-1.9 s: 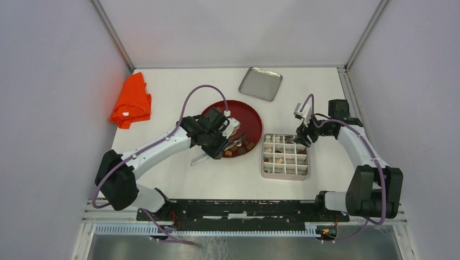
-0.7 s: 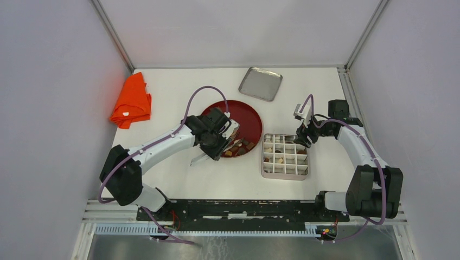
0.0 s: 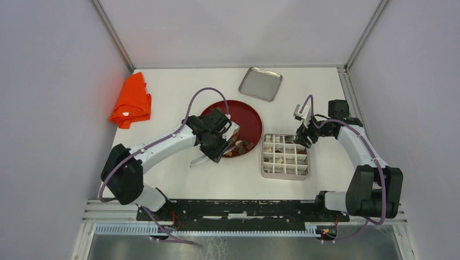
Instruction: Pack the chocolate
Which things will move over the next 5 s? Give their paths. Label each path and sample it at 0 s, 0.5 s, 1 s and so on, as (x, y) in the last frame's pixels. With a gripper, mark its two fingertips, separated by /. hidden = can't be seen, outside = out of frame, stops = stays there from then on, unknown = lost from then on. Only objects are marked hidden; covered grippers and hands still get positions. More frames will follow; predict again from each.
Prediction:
metal tongs: (215, 154) (214, 154) (214, 155) (213, 156) (214, 154) (214, 153) (215, 152) (217, 148) (219, 145) stops
light brown chocolate piece: (234, 148) (234, 148) (234, 148) (234, 148) (234, 148) (234, 143) (235, 141) (237, 136) (239, 129) (240, 125) (242, 120)
robot's left gripper: (212, 156)/(218, 161) (212, 157)/(218, 162) (212, 157)/(218, 162) (212, 158)/(217, 162) (213, 156)/(217, 160) (210, 156)/(217, 161) (211, 157)/(216, 161) (214, 153)/(220, 156) (217, 147)/(223, 150) stops

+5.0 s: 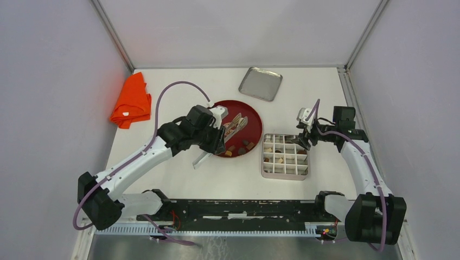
metal tongs: (219, 141) (228, 151) (228, 152) (227, 153) (226, 154) (229, 156) (238, 162) (247, 169) (256, 169) (261, 167) (261, 168)
compartmented chocolate tin: (285, 157) (285, 157) (285, 157) (285, 155) (287, 148) (289, 145) (286, 154) (285, 158) stops
light brown chocolate piece: (242, 119) (256, 131) (256, 131) (254, 131) (254, 132) (258, 135) (269, 145) (279, 155) (287, 158) stops
robot's left gripper: (219, 147)/(225, 149) (228, 158)/(233, 161) (228, 158)/(233, 162) (225, 159)/(231, 162) (225, 159)/(231, 162) (228, 162)/(233, 166) (238, 169)/(242, 174) (244, 173)/(248, 179) (255, 173)/(259, 178) stops
robot's right gripper: (292, 140)/(296, 127) (294, 136)/(297, 123) (287, 139)/(286, 127) (287, 134)/(287, 129) (288, 133)/(288, 133) (295, 121)/(295, 121) (289, 136)/(289, 135) (290, 132)/(292, 122) (299, 131)/(304, 122) stops

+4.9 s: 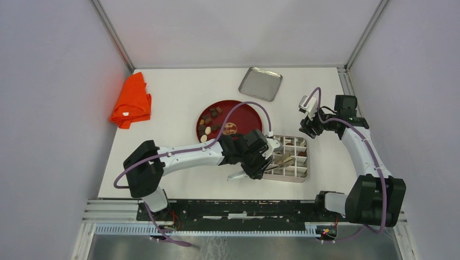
metal tongs: (261, 168) (262, 168) (260, 158) (218, 145) (216, 149) (219, 148) (219, 148) (220, 148) (221, 148) (221, 147) (221, 144)
robot's left gripper: (257, 172)/(261, 177) (257, 171)/(261, 178) (257, 163)/(261, 168) (216, 149)/(222, 153) (214, 152)/(220, 157) (216, 149)/(221, 154) (215, 150)/(219, 156) (215, 151)/(219, 157) (216, 150)/(221, 156) (218, 150)/(222, 156) (216, 147)/(220, 152)

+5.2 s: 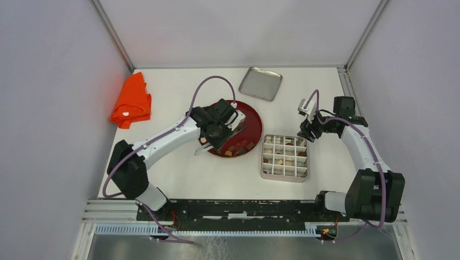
metal tongs: (220, 139) (227, 144) (246, 155) (266, 169) (274, 170) (274, 171) (274, 169) (269, 167) (242, 158) (231, 156) (230, 156)
dark chocolate piece: (243, 128) (252, 129) (278, 140) (299, 158) (304, 161) (303, 162) stops
robot's left gripper: (217, 143)/(221, 147) (221, 148)/(225, 152) (249, 163)/(252, 166) (264, 177)/(266, 181) (271, 175)/(275, 179) (270, 175)/(274, 180) (270, 174)/(275, 179) (266, 172)/(270, 177) (239, 163)/(244, 167) (230, 161)/(235, 165) (229, 160)/(234, 164)
robot's right gripper: (298, 134)/(302, 124) (298, 134)/(302, 124) (299, 133)/(304, 123) (301, 131)/(308, 121) (302, 131)/(308, 121) (302, 131)/(308, 121) (302, 131)/(308, 121) (300, 133)/(305, 122) (291, 140)/(294, 130) (286, 140)/(288, 131) (289, 137)/(289, 137)

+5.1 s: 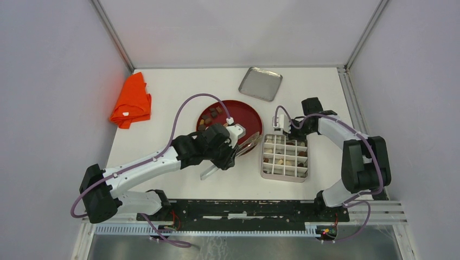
metal tongs: (230, 156) (229, 156) (228, 155) (227, 152) (228, 146) (224, 147) (220, 148) (216, 148) (211, 138) (206, 130) (205, 129)
compartmented chocolate tin: (285, 158) (290, 142) (291, 143) (292, 137) (298, 124) (296, 132) (294, 141) (292, 149) stops
light brown chocolate piece: (290, 163) (293, 148) (294, 150) (296, 144) (302, 130) (300, 138) (298, 146) (297, 154) stops
dark chocolate piece: (301, 164) (305, 149) (306, 151) (308, 145) (314, 132) (312, 140) (310, 149) (308, 156) stops
robot's left gripper: (229, 160)/(234, 164) (227, 161)/(231, 164) (225, 160)/(229, 164) (224, 156)/(228, 159) (226, 150)/(230, 154) (224, 149)/(228, 152) (219, 154)/(224, 157) (214, 157)/(218, 160) (206, 135)/(211, 137) (203, 136)/(209, 139) (200, 135)/(207, 139)
robot's right gripper: (289, 137)/(289, 137) (297, 118)/(297, 118) (297, 122)/(297, 122) (299, 112)/(299, 112) (308, 98)/(308, 98) (304, 105)/(304, 105) (298, 125)/(298, 125) (296, 120)/(297, 115) (283, 131)/(285, 121) (285, 133)/(288, 124) (287, 133)/(290, 124)

